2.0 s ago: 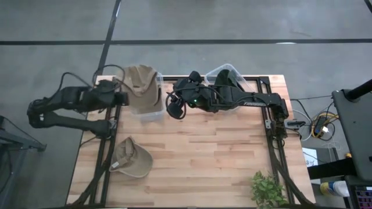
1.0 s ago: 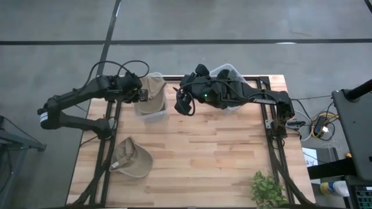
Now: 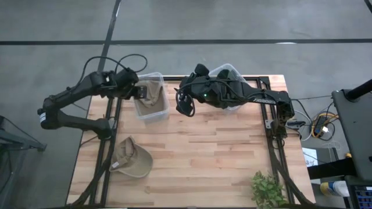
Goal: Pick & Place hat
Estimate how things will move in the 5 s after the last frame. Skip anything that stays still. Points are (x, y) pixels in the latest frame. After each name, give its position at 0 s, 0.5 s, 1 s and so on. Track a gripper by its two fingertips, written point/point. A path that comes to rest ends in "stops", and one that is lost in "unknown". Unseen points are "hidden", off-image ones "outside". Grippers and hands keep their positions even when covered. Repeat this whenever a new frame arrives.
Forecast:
robot's left gripper: (137, 93)/(143, 92) (135, 81)/(141, 82) (133, 74)/(138, 76) (127, 67)/(132, 69) (136, 92)/(138, 96) (142, 125)/(141, 130) (142, 142)/(141, 148) (147, 148)/(145, 154) (149, 149)/(146, 155) (148, 150)/(146, 155) (147, 151)/(147, 151)
robot's right gripper: (175, 89)/(179, 80) (172, 108)/(176, 100) (163, 135)/(166, 128) (163, 144)/(166, 139) (161, 158)/(163, 152) (179, 164)/(181, 157) (186, 163)/(187, 155) stops

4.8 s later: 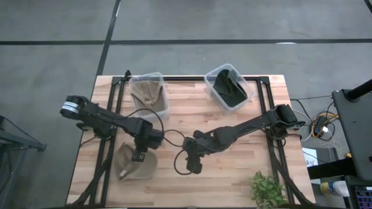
tan baseball cap with white tag: (135, 162) (139, 165) (144, 160) (150, 161) (154, 161) (155, 161) (154, 157) (151, 129) (151, 81) (153, 56) (155, 44)
robot's left gripper: (148, 152)/(147, 152) (146, 150)/(146, 150) (150, 145)/(150, 145) (156, 144)/(156, 145) (159, 144)/(159, 145) (160, 144)/(160, 145) (159, 135)/(158, 142) (153, 101)/(155, 110) (133, 72)/(138, 76) (129, 63)/(135, 63) (122, 42)/(125, 42)
robot's right gripper: (186, 160)/(188, 152) (186, 159)/(188, 152) (173, 144)/(175, 136) (169, 145)/(171, 138) (166, 147)/(169, 140) (167, 148)/(167, 147) (167, 147)/(167, 147) (167, 125)/(167, 125) (171, 86)/(171, 86) (176, 61)/(177, 61) (183, 45)/(184, 45)

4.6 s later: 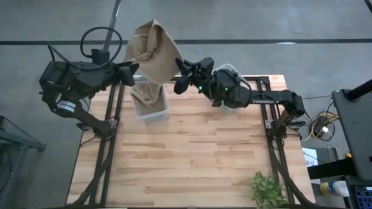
tan baseball cap with white tag: (153, 53) (156, 41) (158, 30) (157, 23) (148, 24) (140, 25) (135, 44) (145, 72) (147, 86) (147, 94) (148, 96)
robot's left gripper: (130, 63)/(136, 64) (120, 41)/(123, 41) (131, 48)/(136, 48) (142, 48)/(147, 46) (144, 47)/(146, 47) (132, 42)/(133, 42) (124, 61)/(124, 61) (140, 84)/(140, 84) (138, 95)/(139, 95) (143, 103)/(143, 103) (141, 103)/(146, 102)
robot's right gripper: (178, 57)/(178, 57) (185, 42)/(185, 42) (190, 28)/(190, 28) (186, 33)/(186, 32) (184, 35)/(184, 35) (180, 41)/(183, 39) (178, 59)/(185, 48) (181, 66)/(187, 55) (182, 68)/(187, 56) (182, 69)/(188, 57) (182, 71)/(187, 60)

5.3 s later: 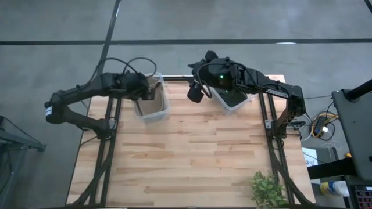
robot's left gripper: (143, 94)/(149, 94) (148, 81)/(148, 82) (144, 92)/(144, 92) (137, 96)/(137, 96) (136, 101)/(136, 101) (134, 109)/(134, 109) (139, 118)/(139, 118) (142, 120)/(142, 120) stops
robot's right gripper: (183, 76)/(188, 66) (180, 93)/(180, 93) (187, 108)/(187, 108) (212, 114)/(212, 114) (227, 122)/(227, 122) (232, 126)/(232, 126) (232, 132)/(231, 132) stops

